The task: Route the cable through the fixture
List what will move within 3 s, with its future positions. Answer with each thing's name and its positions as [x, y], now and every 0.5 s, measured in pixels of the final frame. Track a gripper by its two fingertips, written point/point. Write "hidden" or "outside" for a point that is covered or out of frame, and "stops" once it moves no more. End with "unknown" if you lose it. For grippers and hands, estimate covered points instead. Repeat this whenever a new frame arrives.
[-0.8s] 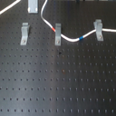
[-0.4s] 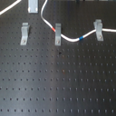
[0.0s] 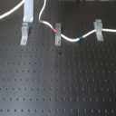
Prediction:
white cable with colored tape bands: [53, 29] [52, 27] [51, 26] [52, 28] [54, 29] [55, 31] [57, 33]
robot gripper: outside outside [25, 15]/[26, 13] [22, 20]/[23, 18] [18, 24]/[19, 22] [15, 27]/[16, 25] [12, 29]/[13, 26]

